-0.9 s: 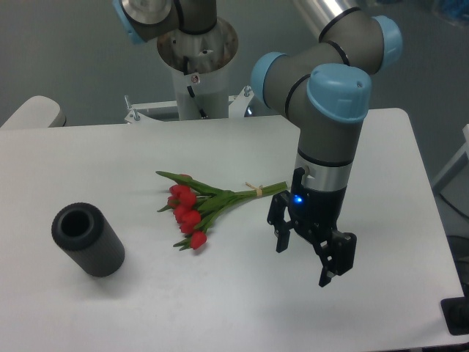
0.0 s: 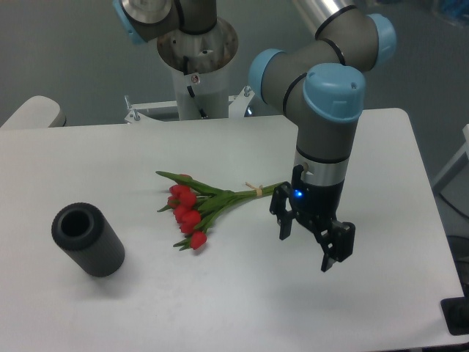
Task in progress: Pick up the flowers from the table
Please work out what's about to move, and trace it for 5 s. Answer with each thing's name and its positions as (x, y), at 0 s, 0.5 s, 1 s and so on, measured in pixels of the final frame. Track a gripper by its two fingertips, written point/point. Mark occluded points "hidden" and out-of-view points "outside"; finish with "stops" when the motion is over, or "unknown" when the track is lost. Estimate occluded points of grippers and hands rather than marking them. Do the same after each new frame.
bouquet of red tulips: (218, 204) (218, 204) (218, 204) (218, 204) (218, 204) (218, 204) (217, 206) (214, 209) (211, 221) (201, 240) (220, 234)
gripper: (323, 269)/(284, 240) (322, 242)/(286, 215) (300, 224)/(270, 198) (267, 211)/(243, 183) (240, 205)/(218, 178) (227, 208)/(206, 181) (221, 213)/(201, 185) (218, 213)/(209, 201) (223, 219)/(216, 208) (220, 252)/(211, 240) (241, 251)/(226, 239)

